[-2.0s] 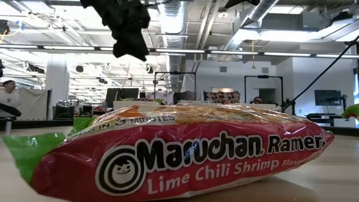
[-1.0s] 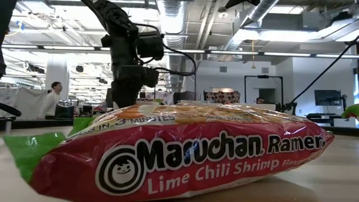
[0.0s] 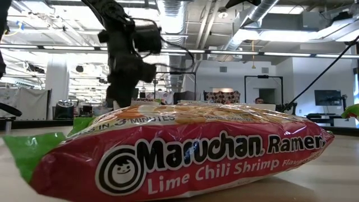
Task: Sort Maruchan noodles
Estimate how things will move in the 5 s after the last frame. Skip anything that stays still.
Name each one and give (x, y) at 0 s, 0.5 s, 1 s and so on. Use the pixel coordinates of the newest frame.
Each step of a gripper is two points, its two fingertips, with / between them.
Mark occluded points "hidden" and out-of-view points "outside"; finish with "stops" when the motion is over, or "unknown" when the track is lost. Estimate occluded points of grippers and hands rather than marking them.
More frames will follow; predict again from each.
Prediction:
robot's left gripper: (127, 112)/(127, 112) (132, 81)/(132, 80) (110, 87)/(111, 85) (103, 97)/(106, 94) (106, 98)/(108, 92) (107, 104)/(110, 100) (107, 109)/(111, 104) (105, 116)/(109, 112) (109, 115)/(113, 111) (112, 128)/(116, 124) (120, 124)/(120, 124)
robot's right gripper: outside/(225, 8) outside/(225, 8) outside/(223, 2) outside/(213, 11) (206, 1)/(211, 13) stops

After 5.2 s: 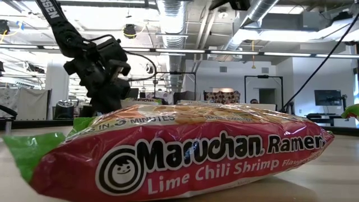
blue and yellow ramen packet: (119, 121) (123, 114) (122, 114) (121, 114) (121, 114) (121, 114) (124, 112) (127, 110) (145, 101) (167, 91) (191, 85)
robot's left gripper: (122, 117)/(122, 117) (123, 105)/(123, 105) (121, 106)/(121, 106) (120, 106)/(120, 106) (120, 107)/(120, 107) (121, 106)/(121, 106) (123, 106)/(123, 106) (125, 103)/(125, 103) (131, 79)/(131, 79) (132, 68)/(132, 68) (134, 58)/(134, 58)
robot's right gripper: outside/(210, 10) (178, 15)/(185, 30) (171, 40)/(173, 52) (169, 76)/(170, 84) (162, 97)/(163, 104) (158, 111)/(161, 117) (158, 120)/(162, 125) (159, 121)/(159, 121) (160, 95)/(160, 95) (181, 77)/(181, 77) (200, 72)/(200, 72)

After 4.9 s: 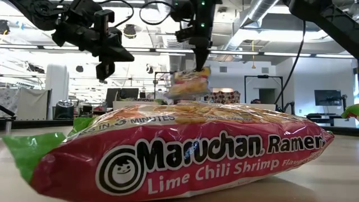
blue and yellow ramen packet: (190, 84) (197, 86) (196, 96) (196, 101) (197, 103) (199, 105) (200, 105) (198, 109) stops
robot's right gripper: (198, 72)/(198, 72) (203, 75)/(203, 75) (202, 86)/(202, 86) (202, 92)/(202, 92) (202, 92)/(202, 90) (190, 87)/(191, 88) (181, 93)/(184, 93) (182, 103)/(185, 103) (186, 80)/(189, 81) (209, 67)/(212, 70) (267, 58)/(268, 60)

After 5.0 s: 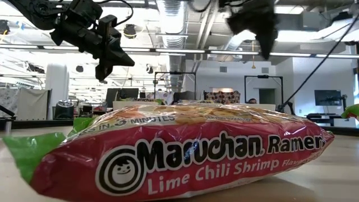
pink and green ramen packet: (358, 122) (358, 122) (358, 122) (358, 122) (358, 122) (358, 122) (358, 122) (358, 122) (358, 130) (358, 133) (330, 120)
robot's left gripper: (134, 63)/(134, 63) (134, 63)/(134, 63) (131, 66)/(131, 66) (134, 54)/(134, 54) (137, 32)/(137, 32) (135, 26)/(135, 26) (133, 25)/(132, 20) (136, 34)/(137, 22) (137, 35)/(137, 22) (137, 36)/(138, 23) (135, 47)/(137, 29)
robot's right gripper: (267, 58)/(268, 60) (314, 44)/(315, 50) (323, 46)/(322, 56) (312, 52)/(307, 66) outside/(351, 73) outside outside outside outside outside (337, 104)/(337, 104)

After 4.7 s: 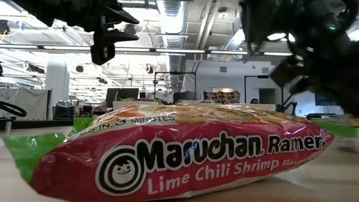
pink and green ramen packet: (358, 134) (308, 107) (249, 65) (207, 42) (195, 38) (196, 38) (197, 41) (191, 46) (184, 51) (175, 56) (157, 62)
robot's left gripper: (137, 37)/(138, 24) (137, 52)/(141, 35) (141, 47)/(144, 29) (147, 35)/(149, 18) (159, 36)/(160, 19) (181, 39)/(182, 20) (193, 43)/(194, 28) (191, 40)/(191, 29) (179, 54)/(180, 46) (170, 53)/(171, 47) (145, 52)/(148, 47)
robot's right gripper: outside (315, 88)/(315, 88) (249, 49)/(249, 49) (219, 30)/(219, 30) (206, 28)/(206, 28) (207, 30)/(207, 30) (209, 31)/(209, 31) (205, 28)/(207, 33) (200, 7)/(202, 11) (211, 15)/(212, 17) (216, 23)/(217, 24)

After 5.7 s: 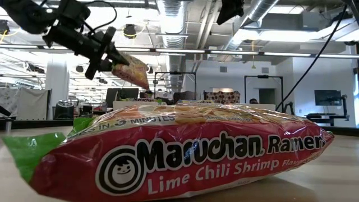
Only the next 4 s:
pink and green ramen packet: (130, 71) (134, 87) (138, 94) (141, 100) stops
robot's left gripper: (124, 70)/(128, 65) (128, 85)/(132, 80) (134, 94)/(138, 88) (131, 99)/(138, 91) (140, 79)/(145, 70) (154, 38)/(154, 25) (150, 12)/outside outside outside
robot's right gripper: (216, 23)/(217, 24) (216, 23)/(217, 24) (216, 23)/(217, 24) (216, 23)/(217, 24) (216, 23)/(217, 24) (221, 25)/(222, 27) (220, 16)/(226, 25) (224, 37)/(230, 46) (208, 49)/(214, 60)

